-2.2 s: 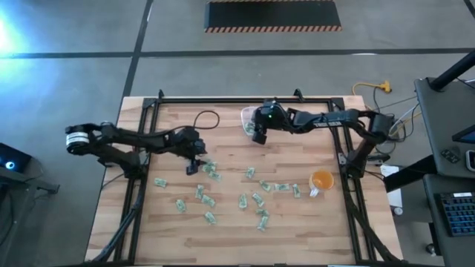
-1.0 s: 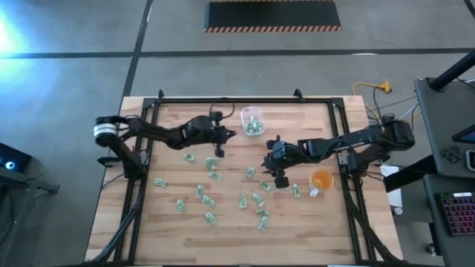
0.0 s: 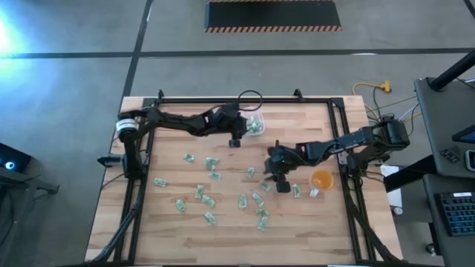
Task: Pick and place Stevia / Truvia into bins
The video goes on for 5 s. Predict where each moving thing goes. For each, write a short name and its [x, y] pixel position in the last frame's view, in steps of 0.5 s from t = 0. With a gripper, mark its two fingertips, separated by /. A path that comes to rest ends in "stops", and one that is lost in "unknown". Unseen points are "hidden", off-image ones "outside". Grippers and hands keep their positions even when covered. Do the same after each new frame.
green sweetener packet: [266, 185] [266, 185] [266, 185] [261, 179] [251, 144] [249, 128] stops
green sweetener packet: [211, 165] [211, 165] [211, 165] [211, 165] [211, 165] [211, 165] [211, 165] [211, 165] [210, 164] [210, 156] [232, 136]
robot's left gripper: [246, 120]/[247, 130] [226, 139]/[226, 149] [208, 139]/[209, 149] [198, 142]/[199, 152] [198, 143]/[200, 153] [200, 143]/[201, 153] [201, 148]/[202, 158] [208, 156]/[208, 165] [208, 161]/[208, 164] [213, 151]/[213, 151] [234, 128]/[234, 128]
robot's right gripper: [265, 179]/[264, 174] [262, 182]/[262, 177] [261, 184]/[260, 179] [257, 174]/[257, 174] [253, 138]/[253, 138] [253, 122]/[253, 122] [254, 127]/[256, 121] [256, 142]/[257, 136] [258, 142]/[258, 138] [266, 157]/[266, 153] [268, 175]/[268, 172]

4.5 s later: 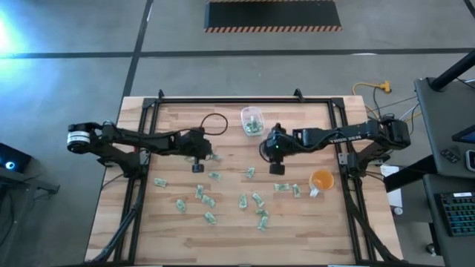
green sweetener packet: [210, 156] [232, 136] [250, 120] stops
robot's left gripper: [213, 151]/[213, 151] [234, 128]/[234, 128] [245, 115]/[245, 116] [240, 118]/[241, 124] [233, 124]/[234, 131] stops
robot's right gripper: [266, 157]/[266, 153] [268, 175]/[268, 172] [268, 175]/[267, 172] [277, 182]/[277, 178] [278, 188]/[278, 183] [278, 190]/[277, 184] [277, 194]/[277, 188] [277, 190]/[277, 188] [270, 182]/[270, 182] [262, 147]/[262, 147] [259, 129]/[259, 129]

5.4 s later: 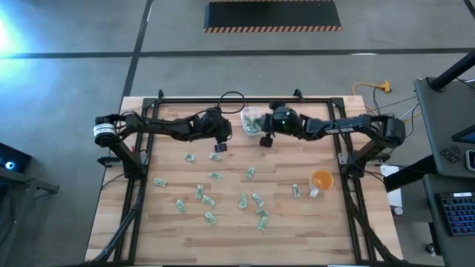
green sweetener packet: [215, 157] [215, 157] [215, 157] [215, 157] [215, 157] [215, 157] [215, 156] [225, 143] [240, 122] [248, 114] [252, 119]
robot's left gripper: [230, 125]/[231, 132] [231, 124]/[232, 131] [231, 124]/[232, 131] [226, 129]/[226, 135] [216, 146]/[216, 153] [215, 153]/[214, 159] [213, 155]/[213, 159] [222, 143]/[222, 143] [239, 120]/[239, 120] [246, 113]/[246, 114] [251, 117]/[251, 118]
robot's right gripper: [255, 120]/[255, 120] [251, 114]/[252, 114] [252, 116]/[252, 116] [252, 120]/[254, 114] [260, 136]/[261, 130] [261, 143]/[261, 138] [262, 143]/[262, 138] [263, 156]/[263, 151] [257, 174]/[255, 170] stops

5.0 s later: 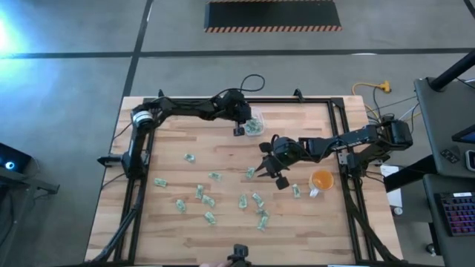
clear plastic bin: [252, 121] [252, 121] [247, 124] [243, 128] stops
green sweetener packet: [252, 127] [252, 127] [247, 129] [242, 133] stops
green sweetener packet: [250, 122] [250, 122] [245, 126] [241, 130] stops
green sweetener packet: [252, 119] [252, 122] [243, 125] [240, 127] stops
green sweetener packet: [252, 123] [252, 123] [247, 128] [242, 131] stops
green sweetener packet: [250, 172] [250, 172] [250, 172] [250, 172] [250, 172] [250, 169] [244, 153] [238, 132] [240, 132] stops
robot's left gripper: [251, 117]/[251, 118] [251, 118]/[251, 120] [240, 123]/[240, 131] [229, 129]/[228, 139] [216, 129]/[215, 139] [210, 129]/[210, 139] [210, 129]/[210, 139] [210, 129]/[210, 139] [210, 129]/[210, 139] [205, 151]/[203, 161] [210, 165]/[208, 174]
robot's right gripper: [257, 176]/[256, 172] [257, 176]/[256, 172] [256, 178]/[254, 174] [249, 172]/[248, 167] [252, 174]/[250, 168] [253, 171]/[253, 170] [244, 147]/[244, 147] [242, 126]/[242, 126] [243, 128]/[244, 124] [256, 146]/[256, 140] [265, 164]/[264, 159]

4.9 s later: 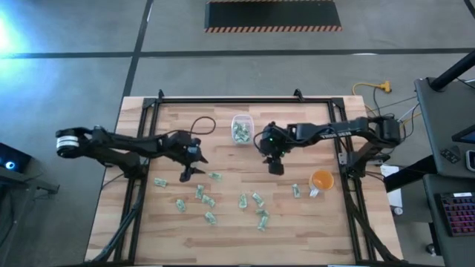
green sweetener packet: [215, 176] [215, 176] [216, 173] [226, 142] [235, 131] [242, 127] stops
robot's left gripper: [208, 163]/[206, 172] [214, 168]/[211, 177] [213, 171]/[213, 173] [223, 137]/[223, 138] [237, 120]/[237, 120] [242, 117]/[242, 118] [233, 118]/[235, 127] [223, 124]/[224, 133] stops
robot's right gripper: [263, 162]/[263, 157] [265, 166]/[265, 161] [266, 166]/[265, 161] [266, 165]/[265, 161] [265, 165]/[265, 161] [266, 165]/[265, 162] [271, 167]/[272, 164] [289, 183]/[290, 181] [292, 190]/[293, 188] [296, 191]/[297, 188] [277, 179]/[277, 176]

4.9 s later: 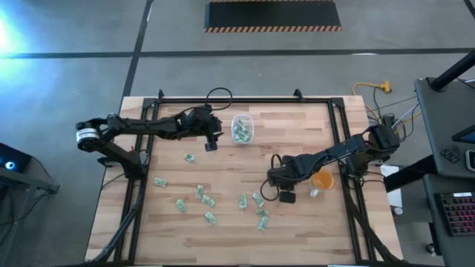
robot's left gripper: [222, 123]/[223, 132] [222, 123]/[223, 132] [222, 123]/[223, 132] [222, 123]/[223, 132] [222, 123]/[223, 132] [219, 125]/[220, 134] [215, 128]/[216, 137] [215, 129]/[216, 138] [198, 144]/[200, 152] [190, 148]/[193, 156] [187, 150]/[189, 158]
robot's right gripper: [282, 184]/[282, 181] [274, 179]/[274, 176] [280, 183]/[281, 175] [281, 183]/[281, 175] [278, 178]/[278, 177] [257, 157]/[257, 156] [246, 125]/[246, 125] [247, 127]/[248, 121] [253, 133]/[253, 125] [261, 148]/[261, 141] [261, 148]/[261, 141]

